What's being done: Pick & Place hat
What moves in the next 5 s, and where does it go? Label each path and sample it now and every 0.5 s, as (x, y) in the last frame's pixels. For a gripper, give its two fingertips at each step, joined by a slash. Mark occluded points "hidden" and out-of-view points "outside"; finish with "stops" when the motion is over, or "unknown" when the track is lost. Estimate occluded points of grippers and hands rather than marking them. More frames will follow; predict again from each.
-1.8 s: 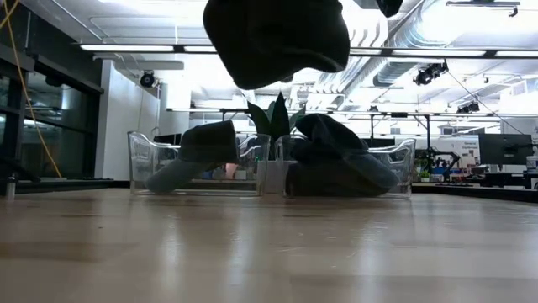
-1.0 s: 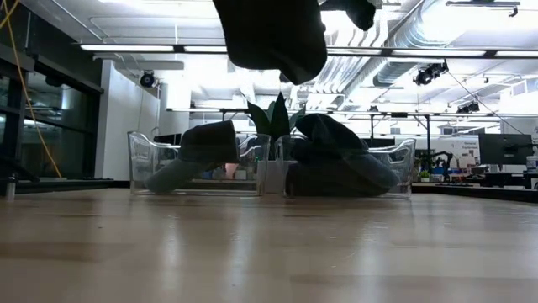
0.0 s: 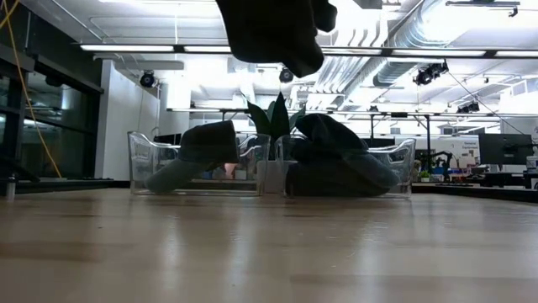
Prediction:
gray baseball cap: (269, 17) (271, 15) (294, 30) (315, 39) (328, 37) (343, 37) (386, 41) (394, 26) (391, 19) (393, 15) (392, 12)
robot's left gripper: outside outside outside (200, 9)/(206, 15) (197, 23)/(210, 17) (239, 35)/(253, 20) (279, 60)/(292, 37) (333, 34)/(339, 5) (341, 39)/(346, 10) (341, 39)/(346, 11) (344, 24)/outside
robot's right gripper: outside/(286, 3) outside (291, 2)/(291, 3) outside outside outside (413, 7)/(413, 7) outside outside outside outside

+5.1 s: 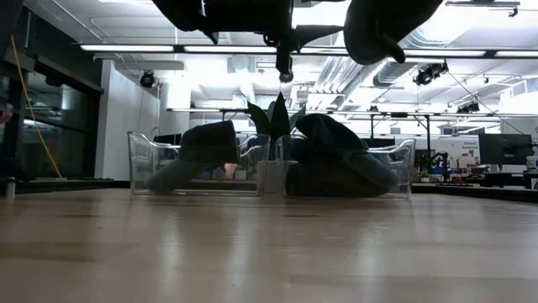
gray baseball cap: (392, 12) (385, 10) (363, 2) (369, 17) (373, 19) (375, 20) (350, 39) (282, 54) (204, 77) (188, 99) (206, 112)
folded gray cap: (197, 157) (197, 157) (197, 157) (197, 157) (197, 157) (197, 157) (197, 157) (197, 157) (197, 157) (199, 162) (203, 170)
robot's left gripper: (344, 24)/outside (342, 30)/(345, 3) (341, 31)/(344, 5) (343, 16)/outside (344, 7)/(344, 1) (344, 10)/(344, 10) (329, 22)/(329, 22) (254, 29)/(254, 29) (178, 37)/(179, 37) (171, 63)/(172, 63) (199, 82)/(200, 82)

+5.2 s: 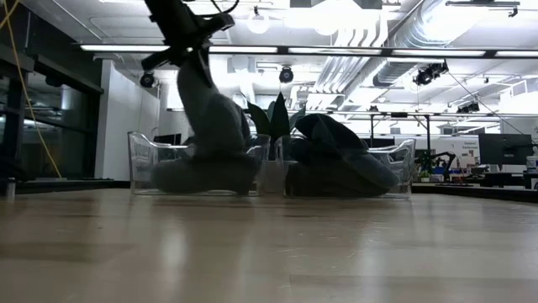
gray baseball cap: (214, 117) (222, 109) (227, 103) (230, 118) (217, 134) (208, 139) (204, 140) (202, 139) (199, 139) (197, 140) (192, 143)
folded gray cap: (204, 173) (207, 172) (208, 172) (207, 172) (200, 175) (190, 176) (187, 177) (187, 177) (187, 177) (185, 177) (181, 177)
clear plastic bin: (198, 165) (198, 165) (198, 165) (198, 165) (193, 165) (186, 165) stops
robot's left gripper: (209, 86)/(210, 86) (210, 64)/(211, 63) (215, 67)/(216, 67) (212, 95)/(213, 95) (195, 113)/(195, 113) (186, 122)/(186, 122) (181, 127)/(186, 124) (165, 124)/(184, 113) (166, 97)/(175, 90) (151, 104)/(152, 103) (151, 104)/(159, 100)

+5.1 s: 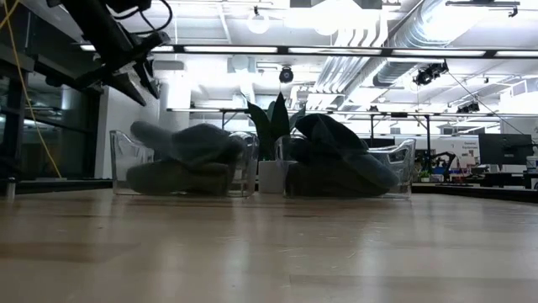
gray baseball cap: (191, 144) (191, 144) (194, 145) (200, 148) stops
robot's left gripper: (147, 104)/(158, 98) (163, 91)/(164, 90) (166, 118)/(167, 118) (175, 144)/(175, 144) (170, 159)/(170, 159) (168, 161)/(169, 161) (169, 128)/(169, 128) (162, 72)/(162, 72) (157, 72)/(157, 72) (152, 77)/(152, 77) (142, 74)/(142, 74)
robot's right gripper: outside outside outside outside outside outside outside/(348, 7) outside/(360, 14) (382, 37)/(387, 56) (376, 45)/(379, 65) (389, 37)/(389, 59)

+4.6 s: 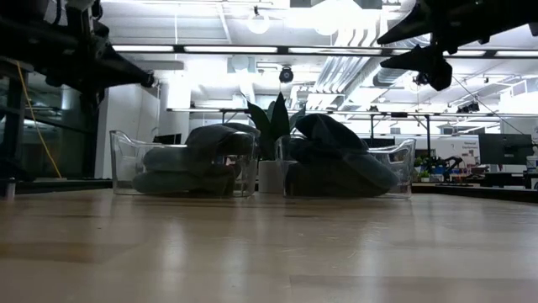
robot's left gripper: (150, 77)/(150, 77) (142, 77)/(142, 77) (139, 68)/(139, 68) (139, 69)/(139, 69) (140, 74)/(140, 73) stops
robot's right gripper: (378, 42)/(380, 63) (391, 38)/(391, 60) (399, 43)/(397, 66) (413, 41)/(408, 65) (427, 38)/(419, 62) (427, 40)/(419, 63) (423, 44)/(414, 66) (430, 67)/(420, 82) stops

